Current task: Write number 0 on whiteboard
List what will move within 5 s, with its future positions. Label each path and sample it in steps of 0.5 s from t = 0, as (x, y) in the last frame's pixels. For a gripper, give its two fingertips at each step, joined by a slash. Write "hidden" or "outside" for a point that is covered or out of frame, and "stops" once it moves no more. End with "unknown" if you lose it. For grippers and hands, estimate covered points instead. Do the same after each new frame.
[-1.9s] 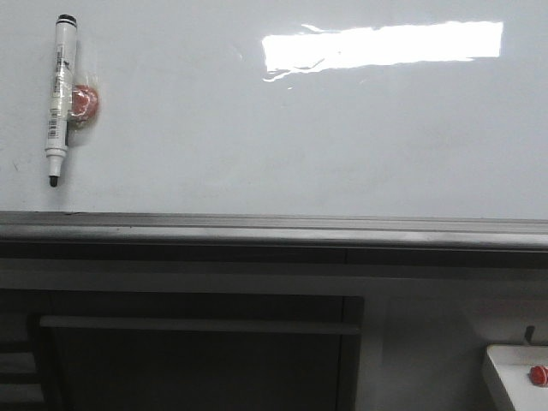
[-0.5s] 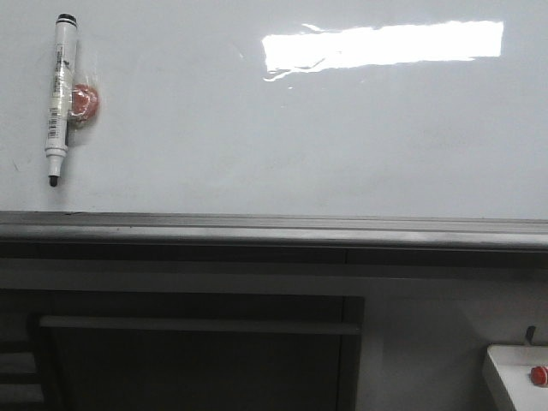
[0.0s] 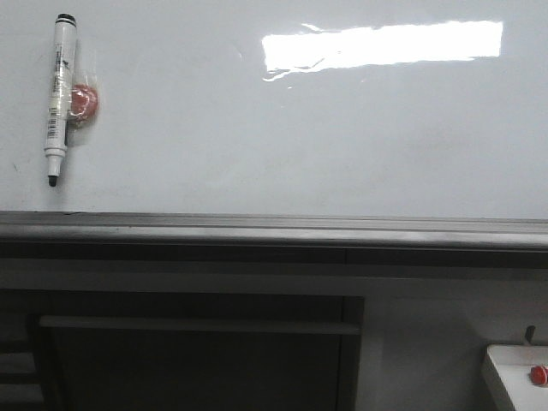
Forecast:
white marker with red magnet: (62, 99) (62, 99) (62, 99) (62, 99) (62, 99) (64, 97) (129, 96) (209, 95) (256, 98) (255, 108) (253, 89)
left gripper: outside outside outside (32, 96)/(9, 81) (74, 138)/(35, 116) (79, 155)/(59, 131) (121, 173)/(104, 143) (175, 194)/(156, 155) (208, 207)/(187, 163) (209, 208)/(188, 164) (193, 133)/(165, 55)
right gripper: outside outside outside outside outside outside outside outside (350, 71)/(338, 20) (318, 75)/(306, 39) (303, 55)/(289, 22)

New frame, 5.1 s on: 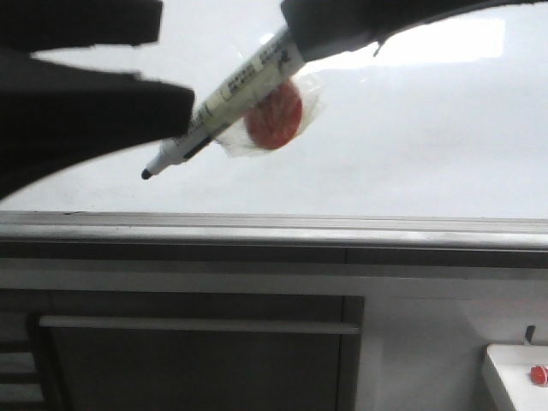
white marker with red magnet: (252, 82) (253, 52) (249, 49) (244, 42) (232, 47) (242, 42) (283, 79) (255, 116) (209, 76) (175, 27) (179, 45)
right gripper: (301, 48)/(288, 15) (309, 17)/(294, 3) (291, 21)/(281, 3) (280, 13)/(267, 5) (264, 18)/(249, 7) (276, 14)/(261, 9) (319, 47)/(303, 32) (284, 85)/(268, 67) (239, 47)/(221, 35) (210, 0)/(190, 0) (213, 8)/(193, 2)

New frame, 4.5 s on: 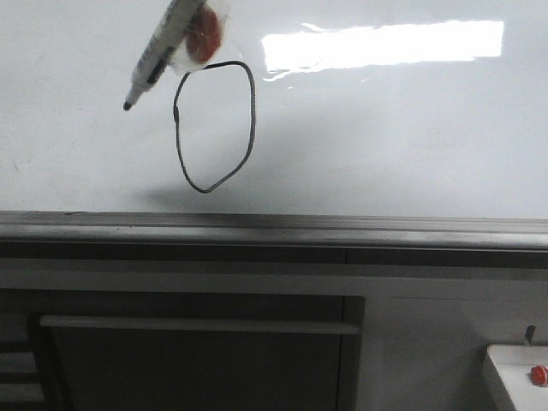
white marker with red magnet: (175, 27) (179, 45) (183, 63) (155, 70) (106, 69) (56, 68) (57, 95) (59, 100) stops
left gripper: outside outside (181, 150)/(160, 117) (156, 144)/(138, 103) (114, 134)/(101, 80) (72, 123)/(63, 57) (78, 150)/(74, 86) (79, 154)/(78, 92) outside outside outside
right gripper: (210, 0)/(190, 0) (213, 8)/(193, 2) (216, 16)/(196, 4) outside outside outside outside outside outside outside outside

